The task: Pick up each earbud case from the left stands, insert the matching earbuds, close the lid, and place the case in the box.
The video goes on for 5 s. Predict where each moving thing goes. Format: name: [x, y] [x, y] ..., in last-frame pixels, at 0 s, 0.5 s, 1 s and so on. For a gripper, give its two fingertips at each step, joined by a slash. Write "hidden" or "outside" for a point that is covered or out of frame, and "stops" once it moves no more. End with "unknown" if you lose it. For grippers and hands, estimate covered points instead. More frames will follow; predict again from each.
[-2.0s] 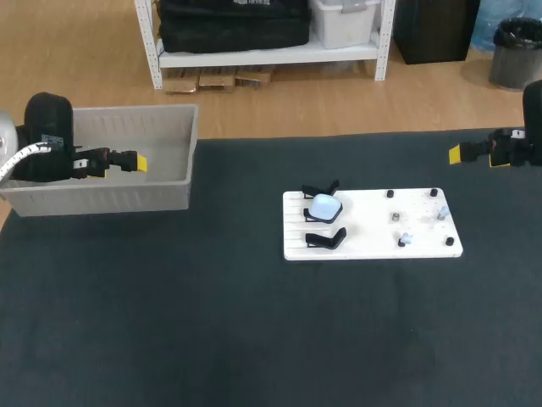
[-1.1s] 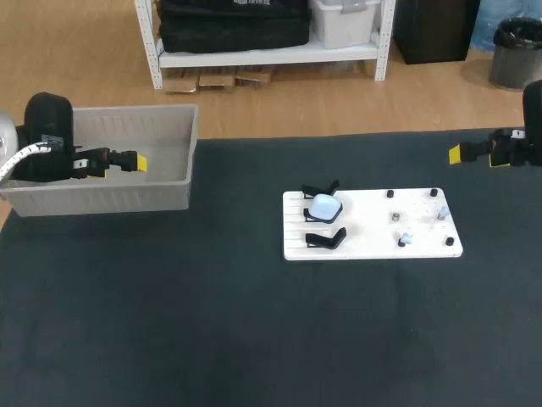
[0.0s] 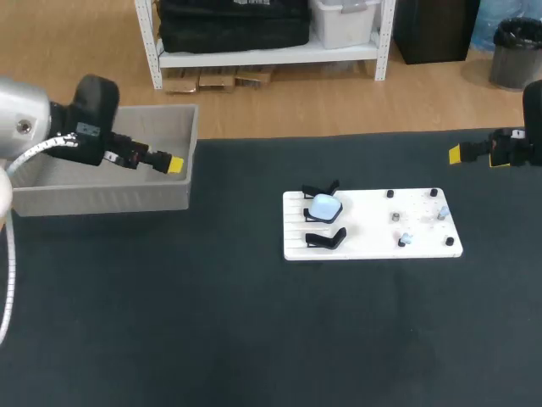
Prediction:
robot's left gripper: [147, 152]/[178, 165] [193, 147]/[206, 177] [241, 159]/[242, 195] [264, 168]/[265, 202] [281, 179]/[282, 209] [297, 199]/[296, 215] [308, 200]/[308, 216] [312, 201]/[312, 216] [312, 200]/[313, 213] [317, 201]/[317, 214] [319, 202]/[320, 216]

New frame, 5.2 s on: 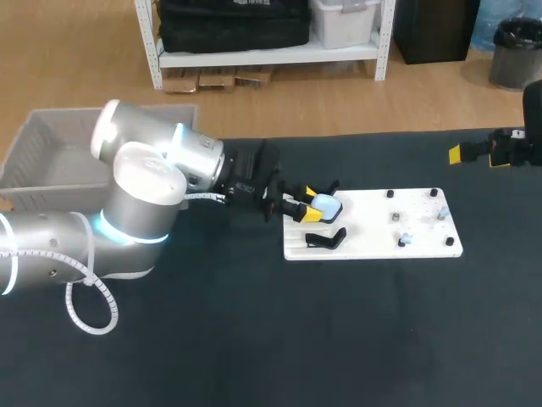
light blue earbud case: [325, 207] [323, 203] [323, 197] [324, 192] [329, 196] [335, 201] [338, 202] stops
robot's left gripper: [320, 203]/[320, 216] [318, 202]/[318, 210] [322, 189]/[322, 198] [320, 191]/[320, 201] [324, 190]/[324, 200] [331, 200]/[333, 210] [335, 201]/[336, 211] stops
robot's right gripper: [453, 161]/[491, 164] [453, 161]/[491, 164] [453, 161]/[491, 164] [453, 161]/[491, 164] [453, 161]/[491, 164] [441, 175]/[478, 171] [409, 205]/[444, 192] [389, 218]/[426, 204] [371, 221]/[409, 206] [351, 215]/[389, 203] [344, 214]/[383, 202]

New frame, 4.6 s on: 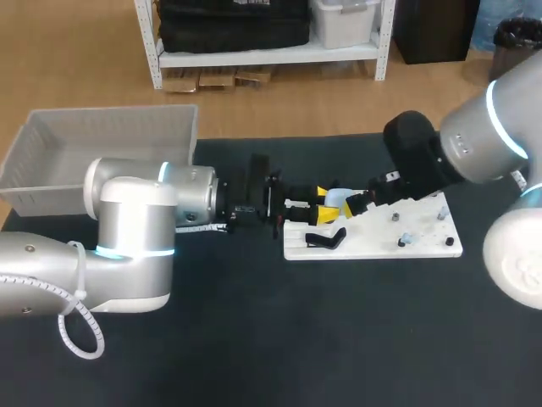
robot's right gripper: [348, 214]/[387, 202] [344, 213]/[382, 202] [343, 212]/[382, 202] [344, 208]/[384, 200] [350, 191]/[390, 182] [406, 193]/[449, 173] [431, 209]/[460, 194] [435, 220]/[465, 205] [440, 217]/[459, 209] [440, 216]/[455, 210] [442, 218]/[453, 213]

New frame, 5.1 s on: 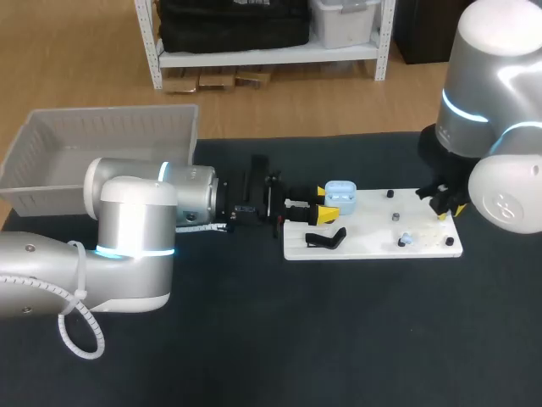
light blue earbud: [446, 212] [447, 212] [454, 199] [416, 186] [410, 192] [390, 191] [373, 189] [364, 184] [354, 185] [349, 187] [349, 188]
robot's right gripper: [442, 218]/[452, 214] [444, 217]/[451, 214] [449, 206]/[458, 201] [413, 192]/[422, 188] [405, 199]/[413, 196] [387, 197]/[398, 195] [369, 193]/[380, 194] [362, 188]/[372, 189] [350, 187]/[360, 190] [347, 191]/[356, 194] [347, 192]/[357, 195]

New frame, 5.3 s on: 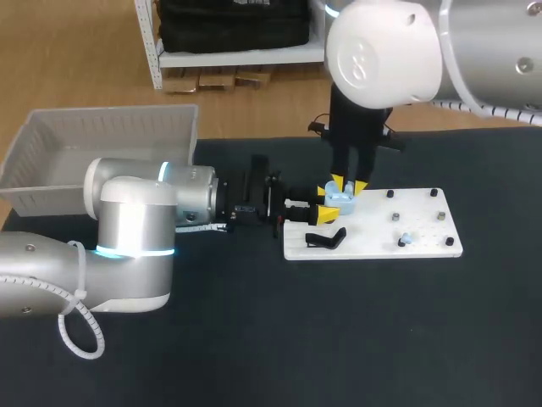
robot's right gripper: [347, 193]/[357, 196] [347, 192]/[356, 194] [346, 194]/[356, 196] [347, 197]/[356, 199] [339, 194]/[358, 199] [367, 181]/[386, 185] [404, 211]/[426, 219] [408, 241]/[427, 248] [402, 239]/[421, 244] [404, 240]/[422, 245] [402, 241]/[415, 246]

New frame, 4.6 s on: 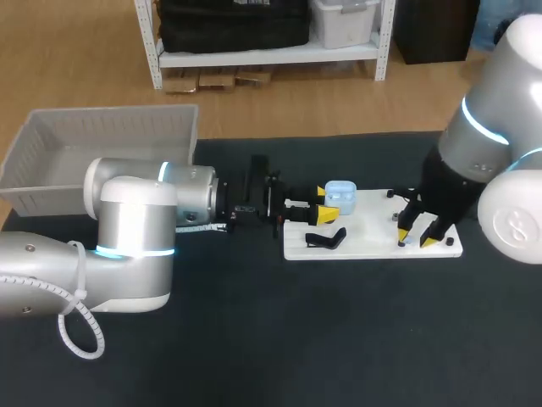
light blue earbud: [406, 239] [407, 240] [408, 237] [412, 221] [403, 199] [390, 187] [368, 186] [348, 183] [343, 184] [340, 187] [340, 190]
robot's right gripper: [404, 240]/[421, 246] [402, 242]/[415, 246] [404, 242]/[413, 244] [410, 226]/[419, 229] [396, 193]/[405, 194] [384, 190]/[394, 190] [363, 189]/[372, 188] [340, 186]/[348, 185] [338, 187]/[346, 185] [335, 191]/[343, 189] [334, 193]/[343, 191]

